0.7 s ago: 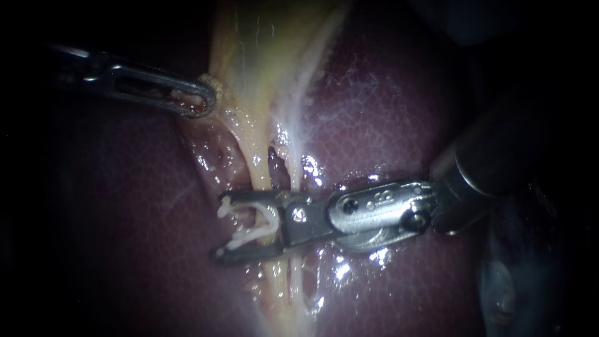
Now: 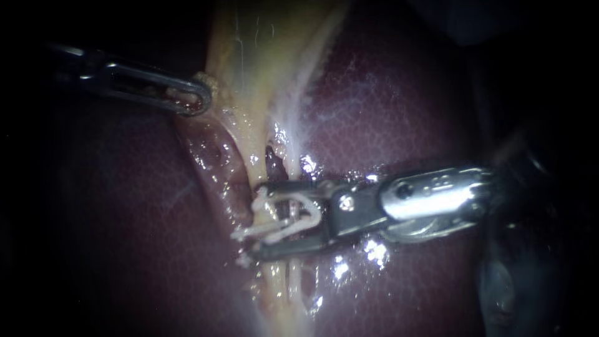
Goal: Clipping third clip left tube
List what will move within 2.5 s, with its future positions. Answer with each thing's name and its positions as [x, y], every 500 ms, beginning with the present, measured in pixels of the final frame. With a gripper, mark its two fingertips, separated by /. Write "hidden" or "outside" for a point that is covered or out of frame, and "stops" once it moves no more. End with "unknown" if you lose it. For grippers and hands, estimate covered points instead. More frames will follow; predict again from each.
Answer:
white surgical clip: [288, 215] [310, 201] [301, 199] [278, 200] [260, 188] [255, 183]
right gripper: [256, 189]/[248, 254] [282, 177]/[271, 237] [275, 179]/[266, 229] [249, 185]/[241, 229] [230, 173]/[225, 217] [224, 173]/[221, 202]

